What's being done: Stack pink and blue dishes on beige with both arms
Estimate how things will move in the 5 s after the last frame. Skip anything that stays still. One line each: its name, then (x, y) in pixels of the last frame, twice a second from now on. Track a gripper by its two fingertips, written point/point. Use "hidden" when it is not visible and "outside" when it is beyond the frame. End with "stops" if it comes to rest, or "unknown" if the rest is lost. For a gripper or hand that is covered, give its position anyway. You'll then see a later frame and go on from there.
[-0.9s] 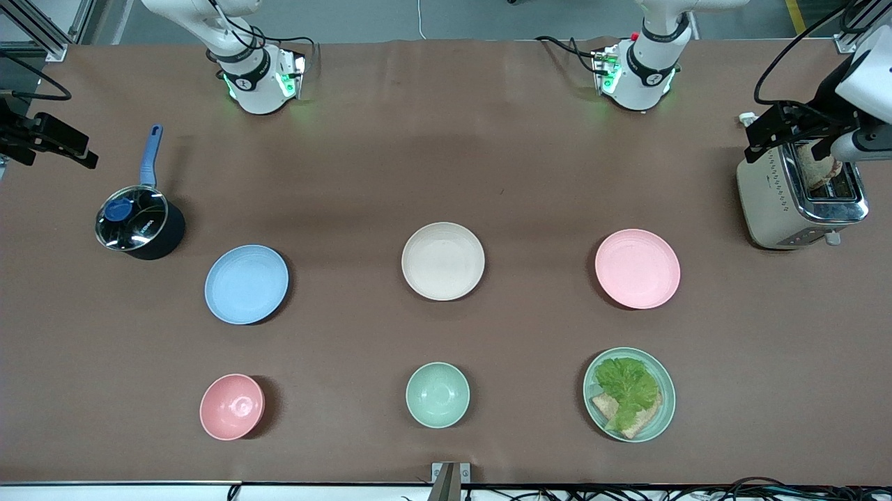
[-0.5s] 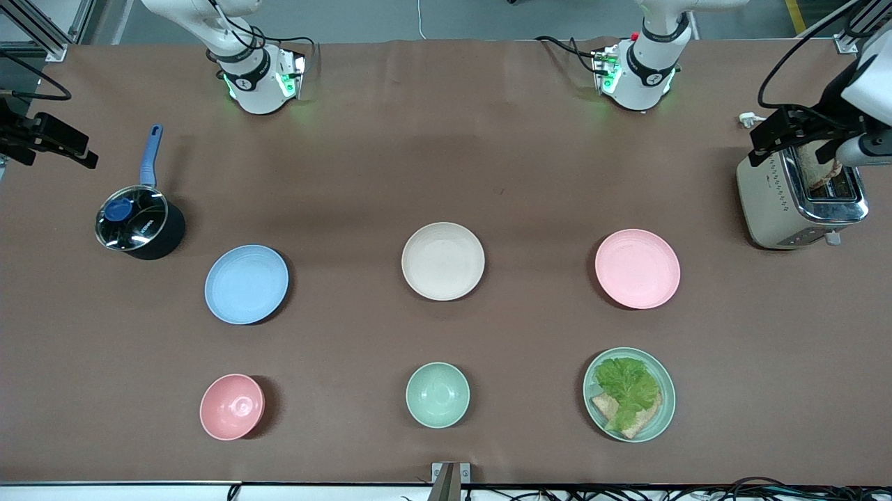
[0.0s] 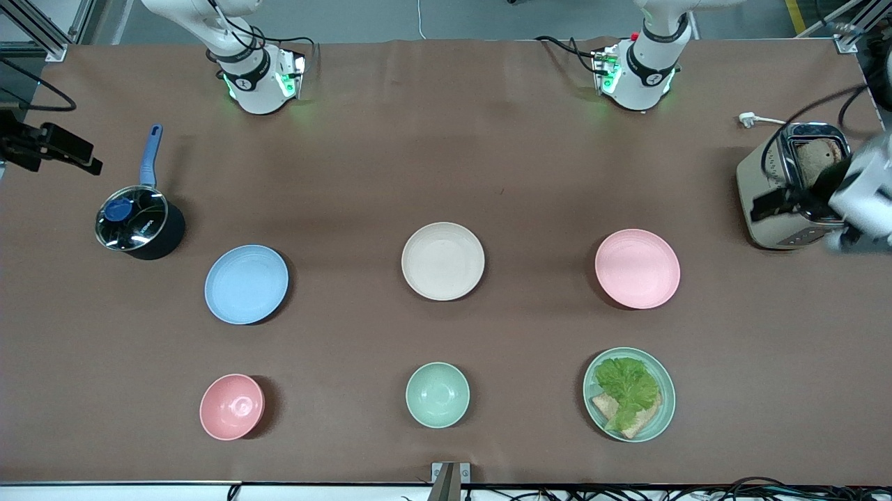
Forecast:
pink plate: (637, 269) (637, 269) (637, 269) (636, 269) (634, 270) (625, 268) (563, 256) (474, 252) (450, 259) stops
blue plate: (247, 284) (247, 284) (247, 284) (247, 284) (247, 284) (247, 284) (248, 284) (253, 282) (248, 273) (255, 270) (325, 267)
robot's left gripper: (754, 218)/(808, 217) (718, 262)/(760, 264) (683, 268)/(713, 271) (670, 270)/(692, 273) (669, 273)/(680, 274) (664, 276)/(666, 276) (605, 255)/(608, 255) (503, 245)/(505, 245) (485, 254)/(487, 254) (482, 253)/(484, 253) (474, 258)/(492, 257)
robot's right gripper: (42, 166)/(98, 169) (90, 231)/(139, 229) (136, 270)/(177, 266) (170, 285)/(205, 280) (194, 288)/(224, 282) (200, 289)/(225, 283) (204, 290)/(226, 284) (220, 286)/(221, 286) (207, 278)/(209, 277) (211, 271)/(213, 271) (280, 265)/(282, 265)

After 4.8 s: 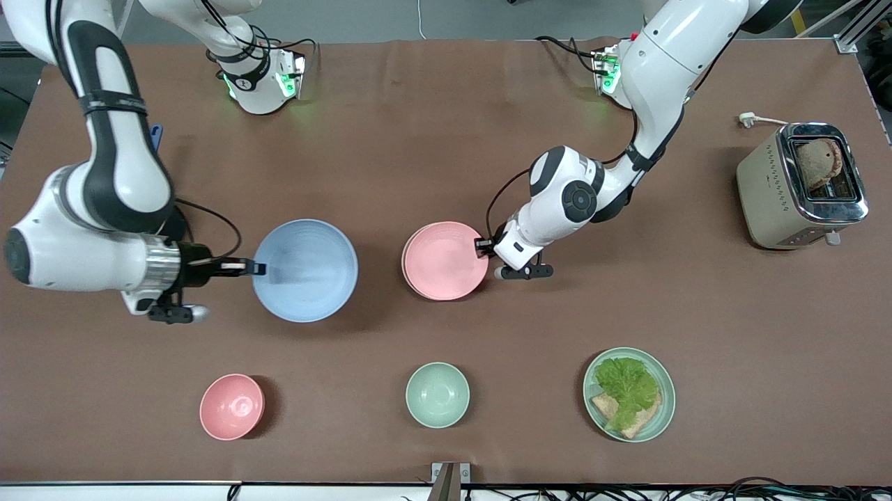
blue plate: (305, 270) (367, 259) (436, 243) (442, 246) (443, 250) stops
robot's left gripper: (477, 255)/(487, 254) (509, 274)/(545, 273) (647, 292)/(695, 286) (771, 247)/(832, 247) (782, 170)/(845, 170) (774, 163)/(838, 166) (772, 163)/(836, 166) (773, 163)/(837, 166) (775, 163)/(839, 166) (763, 163)/(827, 167) (752, 164)/(814, 167)
robot's right gripper: (262, 269)/(263, 269) (327, 257)/(329, 257) (398, 240)/(400, 240) (408, 244)/(410, 244) (411, 244)/(413, 244) (406, 247)/(415, 247) (389, 251)/(419, 250) (287, 248)/(327, 245) (135, 226)/(185, 226) (33, 167)/(92, 169) (9, 161)/(69, 167)

